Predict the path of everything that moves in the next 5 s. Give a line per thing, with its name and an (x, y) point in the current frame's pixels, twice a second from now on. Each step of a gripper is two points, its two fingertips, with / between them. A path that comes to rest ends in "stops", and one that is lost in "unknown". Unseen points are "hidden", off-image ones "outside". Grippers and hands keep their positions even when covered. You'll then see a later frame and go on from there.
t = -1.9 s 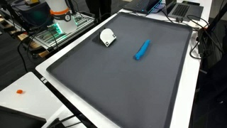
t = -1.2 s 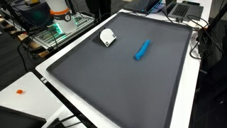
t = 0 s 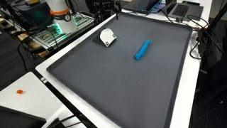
white dough scraper: (108, 37) (108, 37) (108, 37) (108, 37) (108, 37) (108, 37) (109, 37) (110, 37) (111, 35) (118, 26) (124, 23)
gripper: (103, 20)/(117, 19) (102, 29)/(114, 31) (101, 31)/(112, 35) (103, 31)/(114, 34) (104, 33)/(116, 35) (105, 35)/(116, 37) (109, 37)/(114, 38) (111, 39)/(112, 39) (112, 37)/(113, 37) (118, 28)/(118, 28) (128, 18)/(129, 18)

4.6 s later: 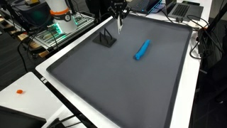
white dough scraper: (120, 24) (125, 22) (130, 21) (135, 20) (141, 24) (147, 27) (152, 31) (153, 35) (153, 35) (152, 37) (151, 38)
gripper: (120, 25)/(120, 25) (130, 18)/(130, 18) (133, 20)/(134, 20) (134, 21)/(134, 21) (139, 19)/(140, 19) (150, 25)/(150, 25) (153, 34)/(153, 34) (153, 37)/(153, 37) (153, 37)/(153, 37) (152, 39)/(152, 39) (152, 40)/(152, 40)

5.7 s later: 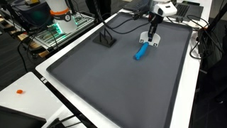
white dough scraper: (150, 39) (151, 37) (152, 35) (153, 33) (151, 36) (149, 38) (147, 40) (147, 40) (146, 40) (147, 38) (150, 34)
gripper: (150, 41)/(150, 41) (150, 40)/(150, 39) (151, 37)/(151, 37) (154, 35)/(154, 35) (152, 39)/(152, 38) (149, 42)/(149, 41) (147, 43)/(147, 42) (146, 43)/(146, 43) (146, 42)/(147, 41) (147, 40)/(147, 40) (150, 37)/(150, 36)

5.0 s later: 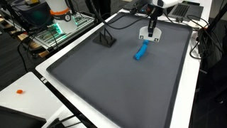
white dough scraper: (150, 34) (148, 37) (146, 39) (145, 41) (144, 42) (143, 43) (143, 43) (143, 42) (143, 41) (145, 39) (146, 40)
gripper: (150, 37)/(150, 36) (149, 39)/(149, 39) (147, 42)/(147, 41) (145, 43)/(145, 43) (144, 45)/(144, 44) (144, 46)/(144, 45) (144, 45)/(144, 45) (144, 45)/(144, 44) (143, 43)/(143, 43) (146, 41)/(146, 41) (146, 43)/(146, 42)

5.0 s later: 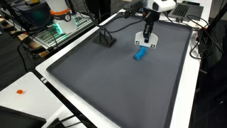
white dough scraper: (146, 40) (145, 43) (144, 45) (144, 47) (144, 48) (144, 47) (144, 46) (144, 44) (144, 35) (139, 24) (130, 24)
gripper: (146, 43)/(146, 42) (145, 45)/(145, 45) (144, 48)/(145, 47) (145, 49)/(145, 49) (144, 50)/(144, 50) (144, 50)/(144, 50) (144, 48)/(144, 48) (144, 47)/(144, 47) (144, 37)/(144, 37) (138, 26)/(139, 26) (129, 22)/(129, 22)

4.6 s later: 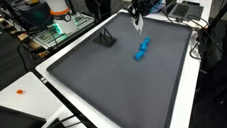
white dough scraper: (137, 22) (128, 24) (119, 27) (113, 30) (110, 34) (109, 35) (109, 37) stops
gripper: (137, 24)/(137, 24) (127, 22)/(127, 22) (118, 26)/(118, 26) (114, 30)/(114, 30) (111, 34)/(112, 34) (110, 36)/(110, 36) (110, 38)/(111, 38) stops

